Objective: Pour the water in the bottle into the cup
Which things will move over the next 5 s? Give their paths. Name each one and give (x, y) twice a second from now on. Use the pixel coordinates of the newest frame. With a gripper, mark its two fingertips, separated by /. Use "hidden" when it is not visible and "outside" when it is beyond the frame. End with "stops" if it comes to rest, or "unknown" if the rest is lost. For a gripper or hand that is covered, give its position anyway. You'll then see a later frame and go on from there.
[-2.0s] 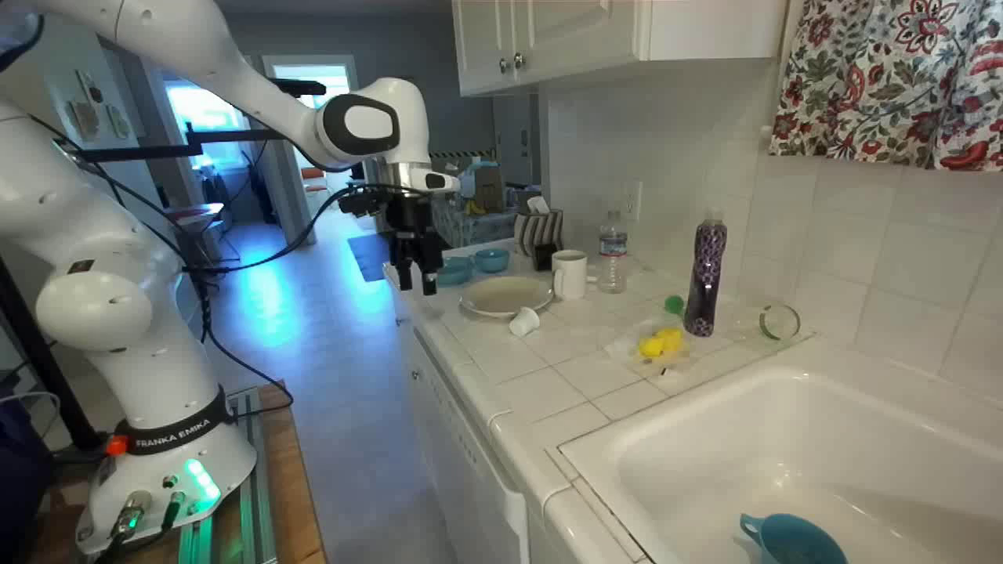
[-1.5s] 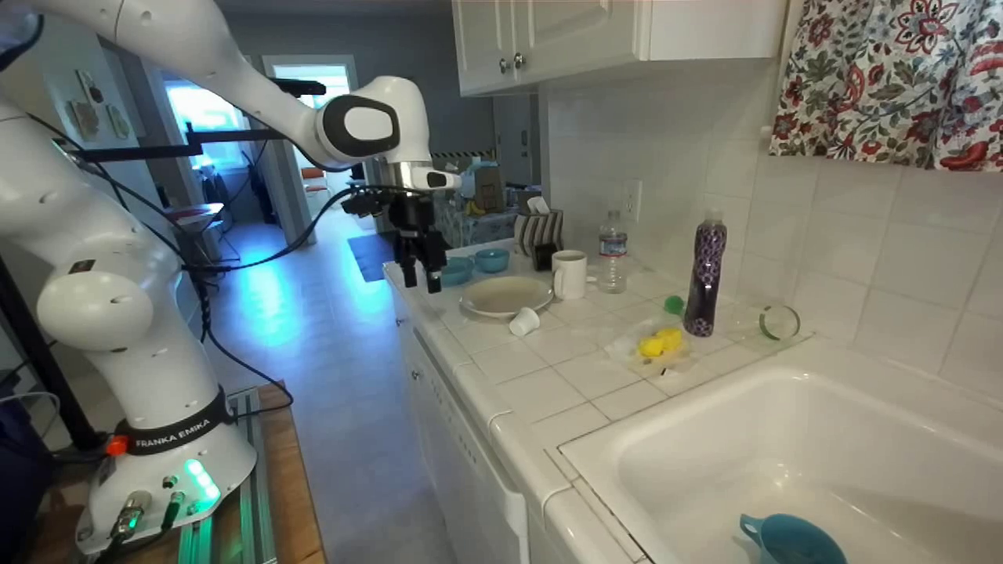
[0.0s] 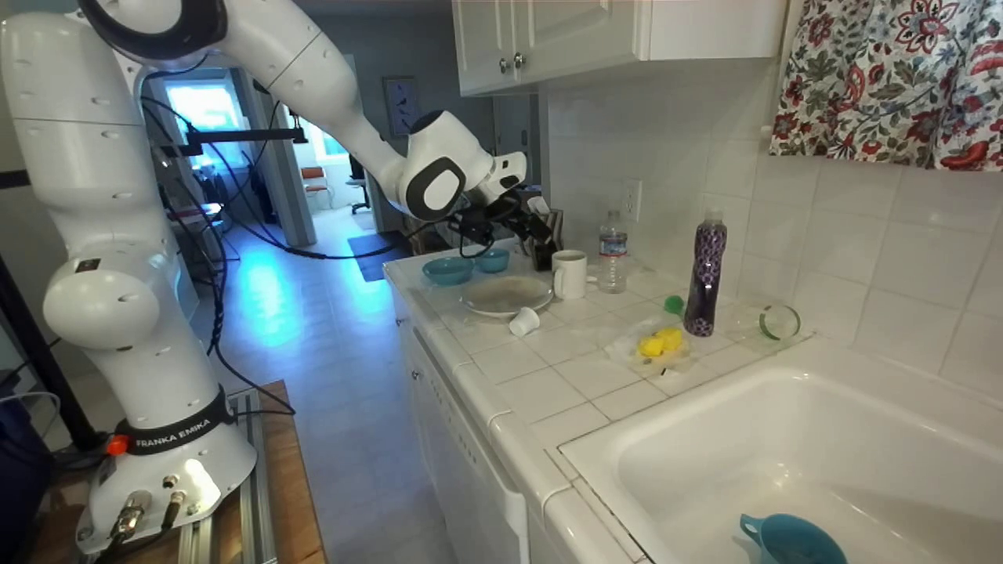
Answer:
clear plastic water bottle: (613, 254) (613, 254) (613, 254) (613, 254) (613, 254) (613, 254) (613, 254) (613, 252) (614, 247) (614, 241) (612, 230)
gripper: (551, 247)/(528, 238) (578, 233)/(554, 224) (590, 229)/(566, 221) (608, 211)/(585, 203) (621, 209)/(599, 200) (627, 213)/(607, 204) (625, 218)/(609, 211) (622, 217)/(613, 213) (622, 214)/(615, 211) (622, 207)/(615, 204) (621, 190)/(614, 186)

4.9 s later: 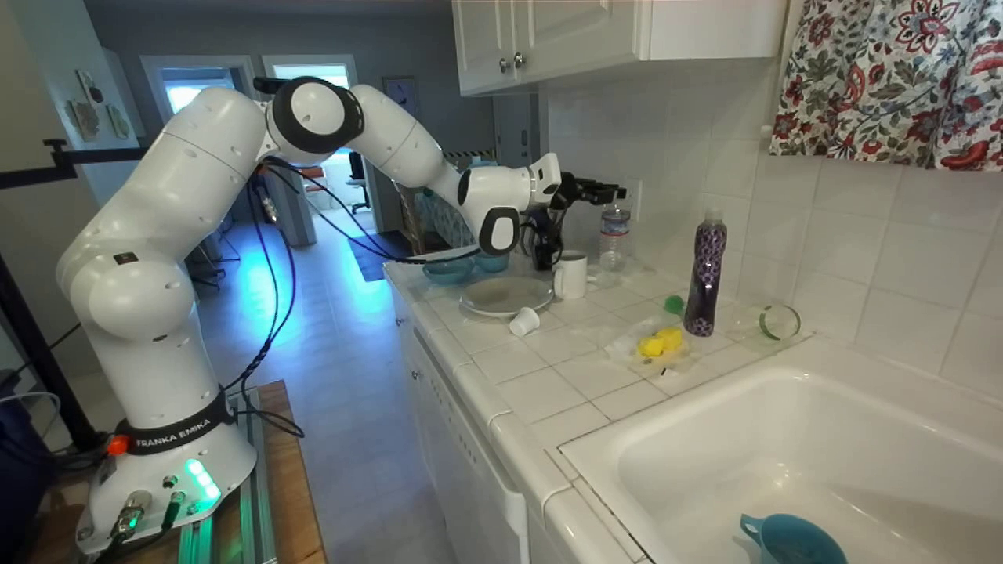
clear plastic water bottle: (614, 232) (605, 226) (608, 234) (604, 243) (594, 250) (587, 252) (594, 263) (614, 267) (605, 269) (606, 275) (607, 265)
gripper: (623, 192)/(616, 189) (618, 186)/(611, 182) (618, 192)/(612, 188) (617, 200)/(611, 198) (604, 202)/(598, 200) (599, 205)/(593, 202) (609, 215)/(603, 211) (632, 217)/(628, 212) (619, 220)/(613, 215) (613, 223)/(606, 223) (607, 212)/(599, 215)

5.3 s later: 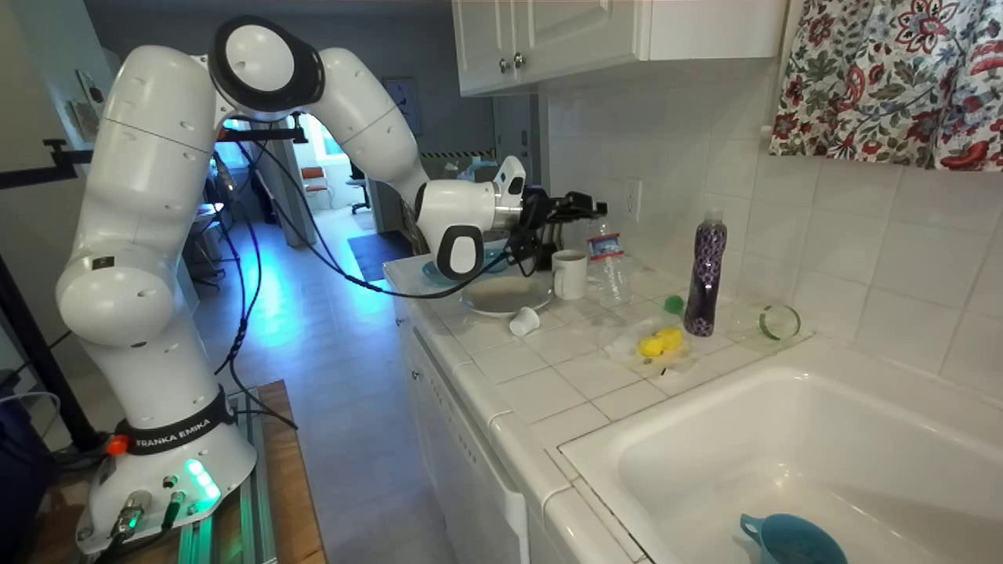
gripper: (604, 208)/(597, 212) (604, 209)/(597, 213) (592, 209)/(584, 214) (583, 211)/(576, 217) (587, 213)/(580, 221) (582, 221)/(575, 231) stops

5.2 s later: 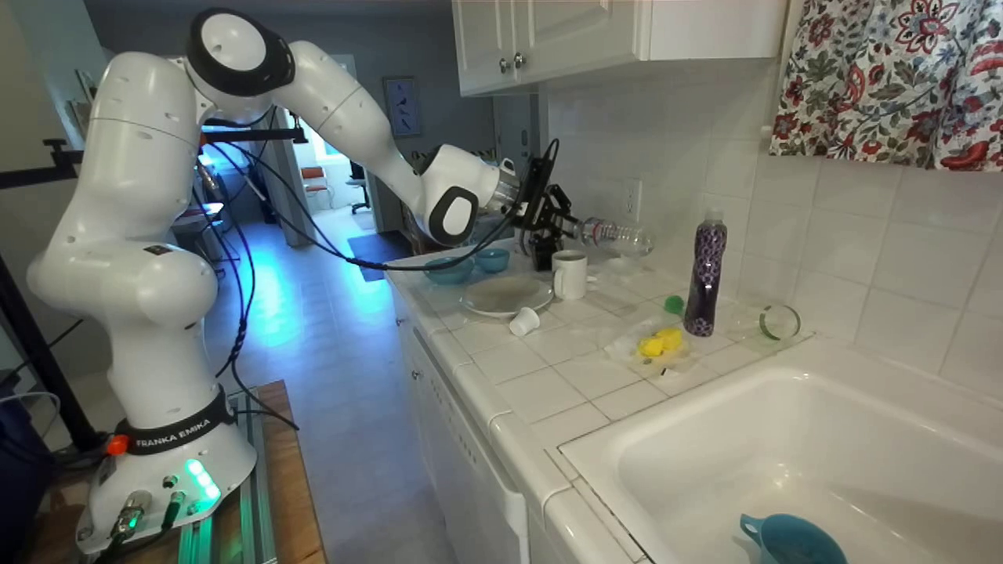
clear plastic water bottle: (613, 237) (614, 229) (613, 226) (614, 226) (616, 227) (616, 225) (616, 220) (616, 215) (614, 212) stops

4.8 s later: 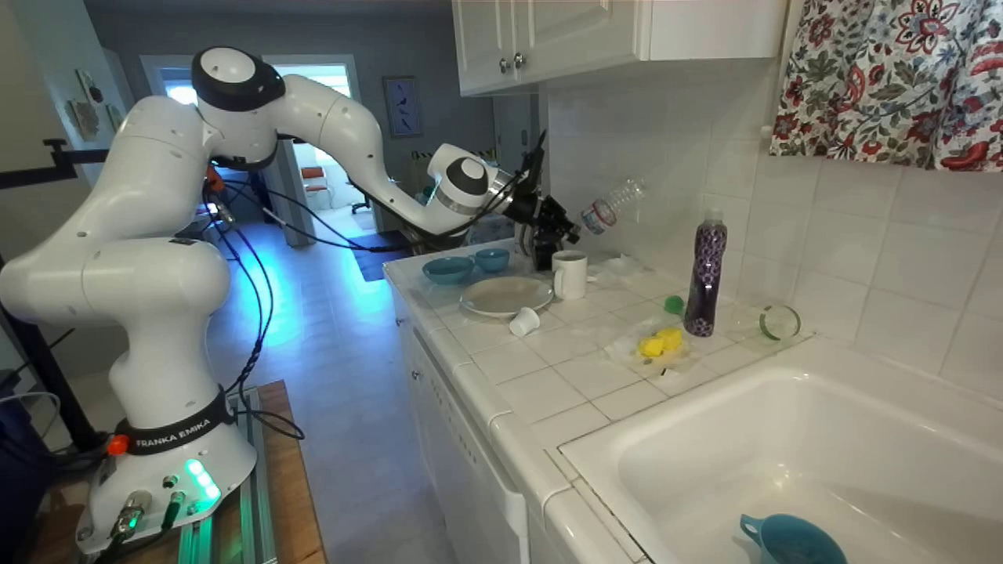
gripper: (577, 230)/(576, 239) (576, 232)/(575, 240) (576, 234)/(575, 242) (576, 234)/(575, 241) (577, 225)/(574, 235) (587, 207)/(583, 219) (596, 196)/(590, 209) (603, 186)/(597, 197) (604, 178)/(598, 186) (608, 178)/(602, 181) (620, 184)/(614, 182)

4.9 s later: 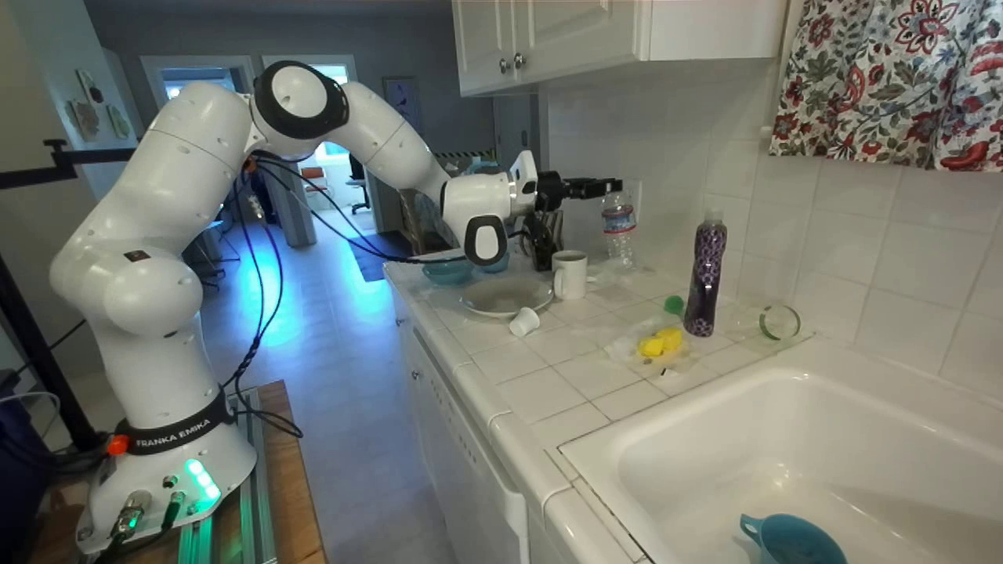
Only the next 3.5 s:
clear plastic water bottle: (619, 226) (619, 236) (620, 250) (624, 263) (624, 270) stops
gripper: (619, 183)/(613, 182) (625, 193)/(619, 189) (630, 207)/(625, 203) (633, 220)/(627, 216) (632, 226)/(627, 223) (633, 229)/(627, 225) (632, 227)/(619, 219) (606, 176)/(594, 177)

